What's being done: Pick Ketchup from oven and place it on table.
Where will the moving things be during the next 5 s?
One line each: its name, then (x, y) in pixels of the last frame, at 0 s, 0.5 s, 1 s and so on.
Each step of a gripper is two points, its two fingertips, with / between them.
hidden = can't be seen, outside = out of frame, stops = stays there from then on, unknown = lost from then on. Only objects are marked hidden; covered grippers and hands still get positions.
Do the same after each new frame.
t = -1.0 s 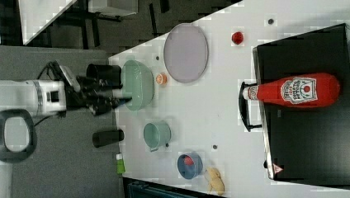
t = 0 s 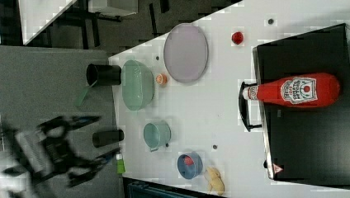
red ketchup bottle: (295, 90) (295, 90) (296, 90) (297, 91) (298, 92) (286, 93) (267, 96) (184, 93) (140, 100) (151, 107) (188, 114)
robot gripper: (102, 118)/(120, 149) (189, 110)/(200, 146) (260, 101)/(265, 140) (278, 91)/(282, 126) (297, 81)/(298, 112) (289, 79)/(291, 109) (270, 80)/(272, 110) (186, 75)/(193, 106) (141, 88)/(151, 109) (152, 98)/(161, 114) (188, 108)/(197, 121)

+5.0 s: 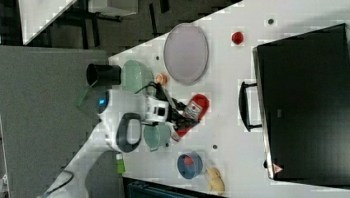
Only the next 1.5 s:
red ketchup bottle: (191, 115) (202, 117) (208, 118) (215, 118)
robot gripper: (191, 108)/(200, 122) (170, 99)/(180, 116) (138, 87)/(151, 106) (106, 74)/(121, 97)

